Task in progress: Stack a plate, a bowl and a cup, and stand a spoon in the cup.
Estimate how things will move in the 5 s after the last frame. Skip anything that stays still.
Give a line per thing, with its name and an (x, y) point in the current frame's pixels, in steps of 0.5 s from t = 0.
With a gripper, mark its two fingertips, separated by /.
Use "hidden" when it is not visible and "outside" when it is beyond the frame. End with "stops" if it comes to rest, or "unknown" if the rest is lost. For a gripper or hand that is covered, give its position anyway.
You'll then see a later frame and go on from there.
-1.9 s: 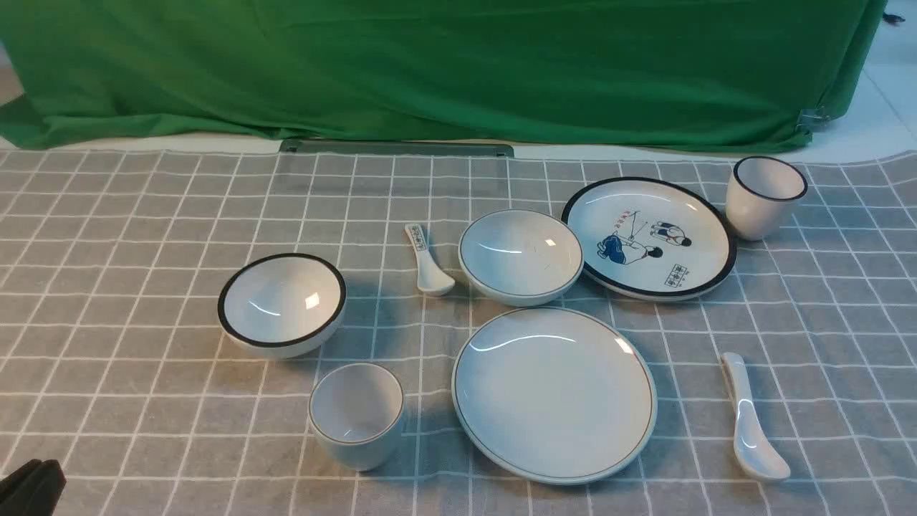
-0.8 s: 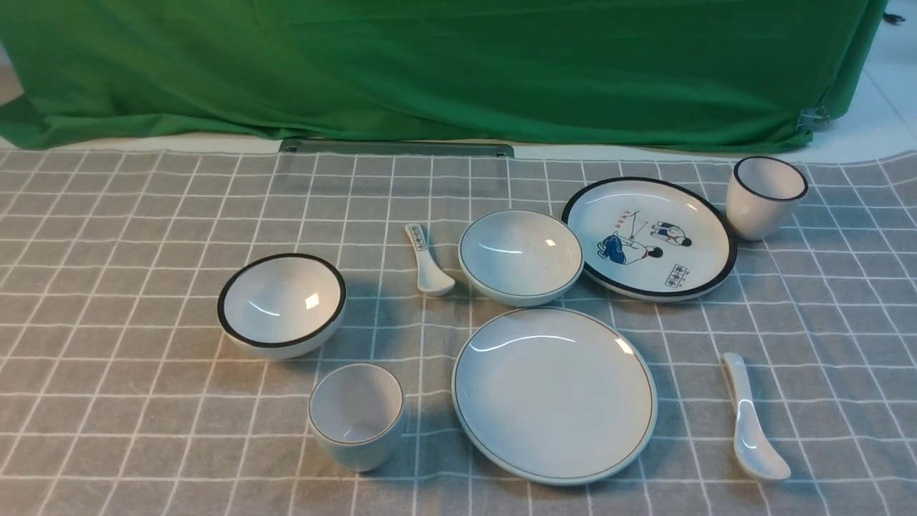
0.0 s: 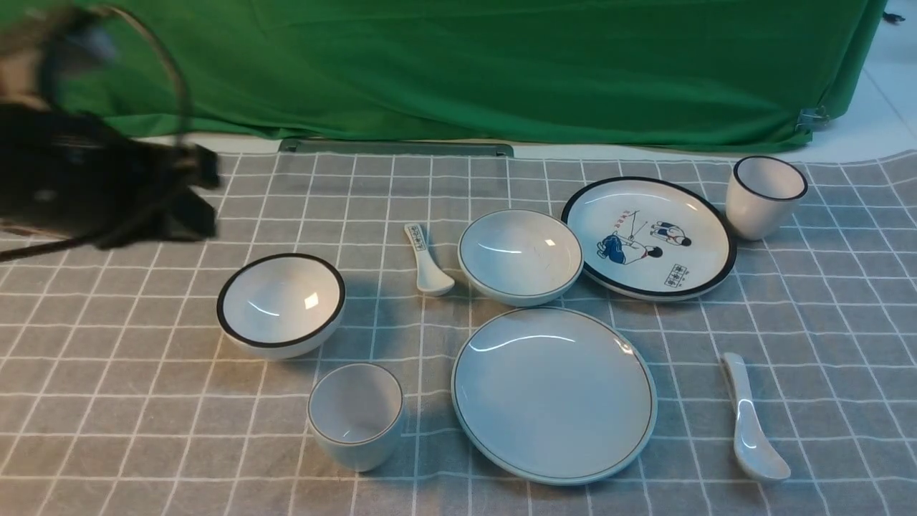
white bowl with thin rim: (520, 258) (520, 258) (520, 258) (524, 259) (519, 173) (550, 305) (566, 360) (561, 360) stops
white cup with thin rim: (357, 416) (357, 416) (357, 416) (357, 416) (357, 416) (357, 416) (357, 416) (357, 416) (361, 409) (379, 373) (482, 294)
robot's left gripper: (187, 216)/(188, 216) (445, 183)/(445, 183) (459, 230)/(495, 237) (473, 251)/(482, 252) (455, 149)/(459, 150) (504, 334)/(507, 335) (506, 344)/(514, 346) (392, 312)/(440, 333) (301, 356)/(343, 367) (321, 400)/(352, 403) (438, 250)/(442, 250)
robot's right gripper: outside outside (889, 484)/(892, 484) (888, 481)/(891, 480) (888, 481)/(891, 480) (885, 474)/(889, 473) (883, 467)/(886, 466) (881, 469)/(884, 468) (880, 470)/(883, 469) (883, 477)/(886, 476) (884, 481)/(887, 480)

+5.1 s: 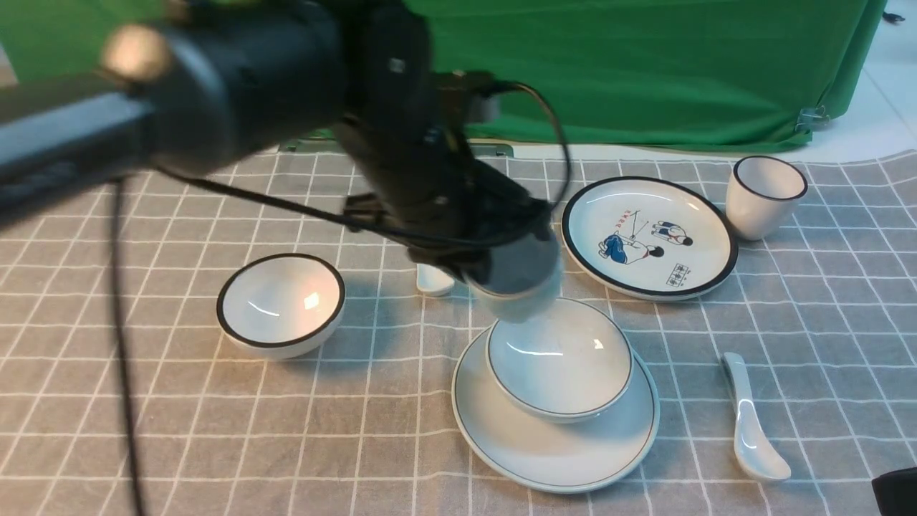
white cup with thin rim: (514, 272) (547, 321) (559, 336) stops
large plain white spoon: (752, 421) (752, 421) (752, 421) (752, 421) (752, 421) (748, 392) (736, 319) (621, 248) (575, 270) (560, 294) (553, 298)
robot's left gripper: (473, 257)/(477, 257) (513, 311)/(517, 312) (522, 321)/(530, 322) (513, 264)/(550, 275) (444, 257)/(445, 258) (334, 396)/(335, 397) (321, 400)/(322, 401) (333, 365)/(335, 366) (334, 362)/(335, 363) (334, 362)/(335, 363) (313, 351)/(315, 352)
robot's right gripper: (884, 481)/(887, 480) (879, 471)/(884, 469) (874, 456)/(879, 454) (908, 394)/(911, 393) (815, 354)/(841, 352) (709, 382)/(756, 376) (717, 320)/(735, 316) (596, 161)/(617, 154) (560, 210)/(580, 204) (548, 233)/(576, 223) (606, 284)/(620, 276)

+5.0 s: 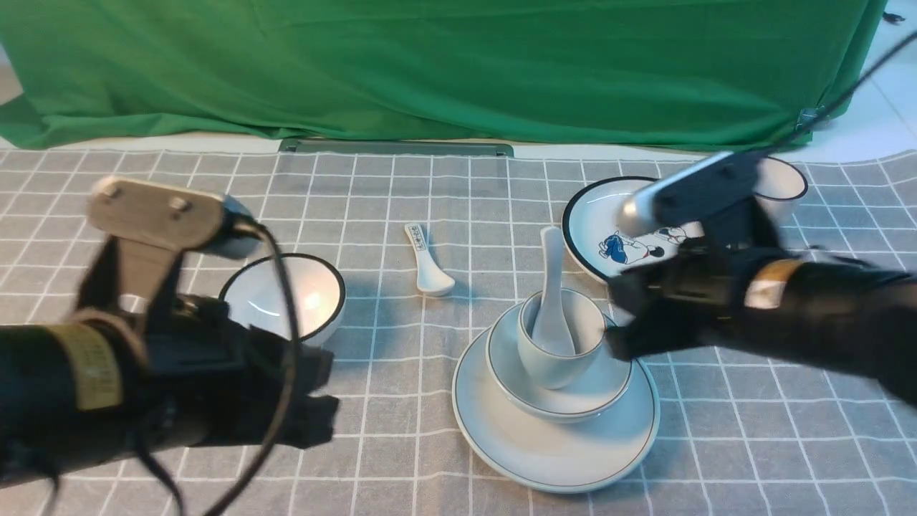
robot's left gripper: (313, 351)/(315, 352) (170, 390)/(171, 391) (161, 416)/(162, 416) (160, 415)/(162, 416) (122, 395)/(124, 396) outside (7, 469)/(10, 469) stops
robot's right gripper: (606, 284)/(620, 276) outside outside outside outside outside outside outside outside outside outside

